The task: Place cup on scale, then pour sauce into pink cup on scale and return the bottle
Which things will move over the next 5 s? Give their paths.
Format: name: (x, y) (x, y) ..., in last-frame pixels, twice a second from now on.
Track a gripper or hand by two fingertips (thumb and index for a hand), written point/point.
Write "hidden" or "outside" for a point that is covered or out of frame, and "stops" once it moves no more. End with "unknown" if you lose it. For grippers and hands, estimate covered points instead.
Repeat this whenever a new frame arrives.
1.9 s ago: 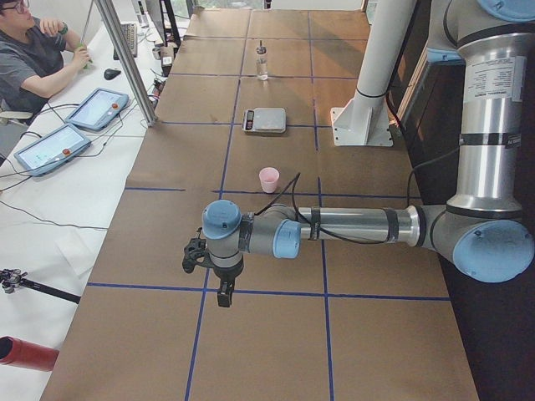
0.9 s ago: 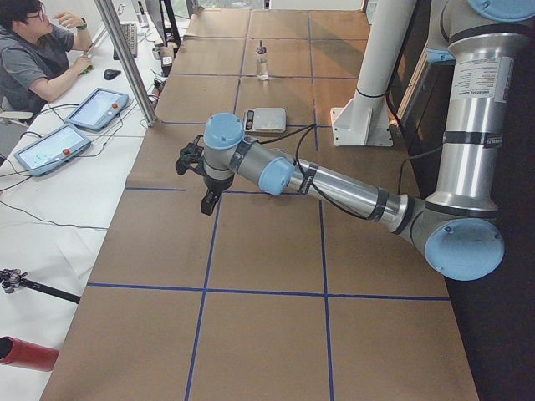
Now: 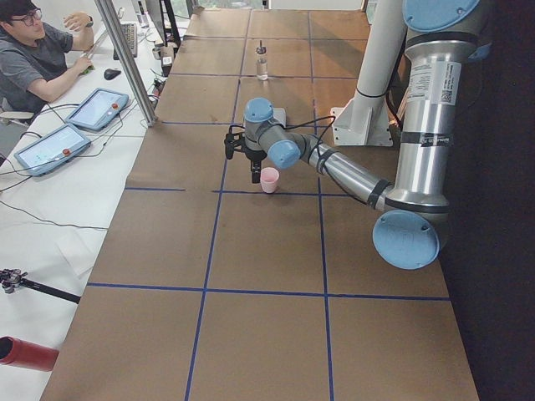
pink cup: (269, 180) (269, 180) (269, 180) (270, 179) (271, 179) (265, 151) (255, 112) (260, 111) (264, 111) stops
human hand on the left: (69, 28)/(64, 23) (64, 31)/(58, 26) (59, 32)/(54, 29) (56, 31)/(51, 26) (53, 30)/(48, 24) (50, 30)/(44, 23) stops
robot's left gripper: (255, 183)/(255, 162) (271, 184)/(268, 166) (272, 193)/(270, 175) (274, 195)/(272, 178) (275, 188)/(274, 185) (266, 165)/(266, 164) (260, 117)/(260, 116) (268, 106)/(268, 105) (271, 113)/(270, 112) (275, 113)/(272, 108) (269, 103)/(262, 88)

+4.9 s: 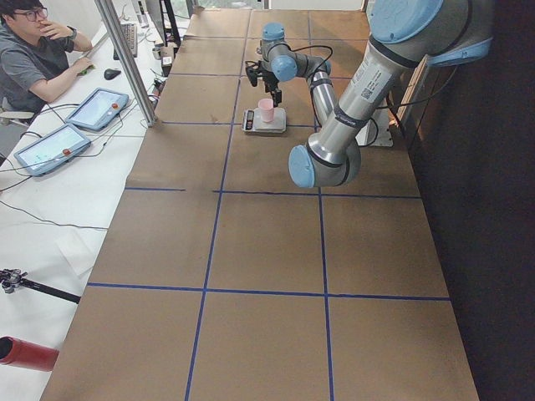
robot's left gripper: (275, 107)/(268, 93) (249, 105)/(247, 89) (222, 145)/(229, 128) (197, 208)/(215, 190) (193, 231)/(211, 212) stops
robot's right gripper: (261, 3)/outside (273, 18)/(276, 13) (279, 39)/(282, 32) (276, 50)/(278, 41) (272, 61)/(272, 52) (270, 67)/(269, 57) (268, 72)/(267, 61) (264, 71)/(262, 59) (260, 72)/(259, 60) (255, 69)/(254, 61) (252, 65)/(251, 55)

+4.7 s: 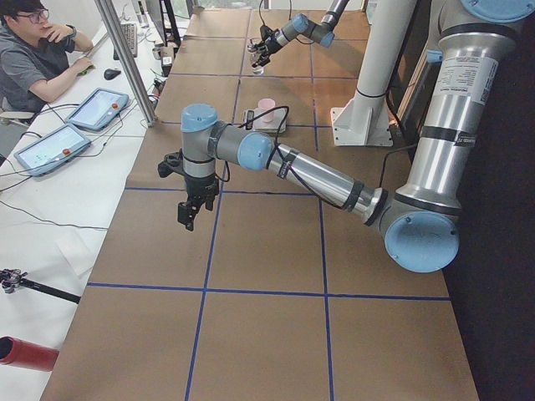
clear glass sauce bottle: (256, 59) (259, 60) (262, 62) (262, 64) (261, 67) (259, 65) (256, 64) (256, 66) (259, 70) stops
robot's right gripper: (254, 67)/(252, 58) (252, 65)/(251, 54) (260, 71)/(256, 57) (259, 74)/(256, 61) (258, 74)/(254, 62) (256, 72)/(252, 62) (253, 67)/(250, 58) (251, 65)/(248, 56) (254, 73)/(251, 62) (259, 83)/(255, 70) (261, 81)/(258, 69)

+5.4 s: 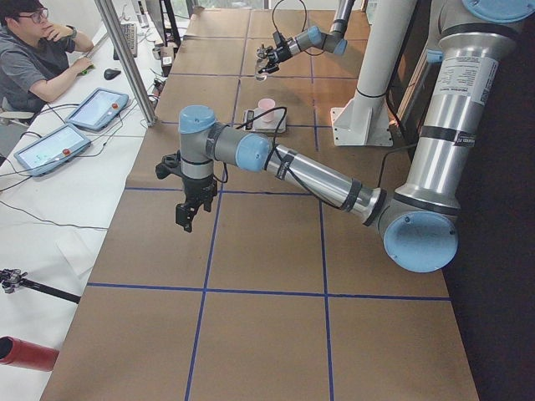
robot's right gripper: (259, 72)/(257, 63) (257, 63)/(256, 57) (256, 65)/(257, 60) (256, 66)/(257, 60) (257, 67)/(258, 61) (259, 68)/(260, 60) (268, 67)/(269, 57) (282, 65)/(282, 55) (291, 51)/(291, 41) (287, 24)/(285, 15) (277, 5)/outside

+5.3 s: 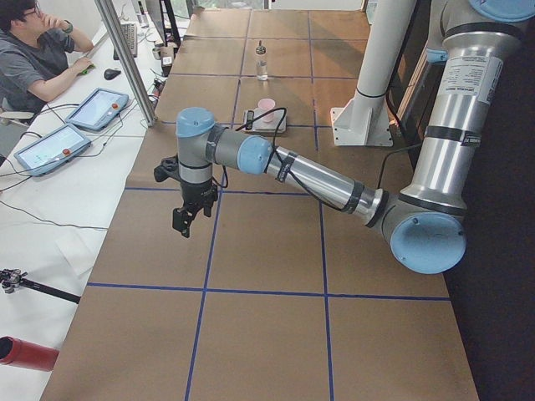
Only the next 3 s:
human hand on the left: (45, 27)/(38, 17) (47, 26)/(41, 18) (49, 26)/(43, 19) (64, 28)/(61, 21) (98, 31)/(101, 25) (107, 33)/(113, 27) (107, 33)/(113, 27)
robot's left gripper: (186, 237)/(207, 218) (193, 279)/(214, 255) (204, 306)/(222, 278) (211, 308)/(224, 279) (208, 299)/(220, 270) (206, 296)/(218, 267) (205, 295)/(218, 266)
robot's right gripper: (274, 3)/outside (271, 10)/(266, 3) (269, 13)/(266, 7) (265, 14)/(263, 7) stops

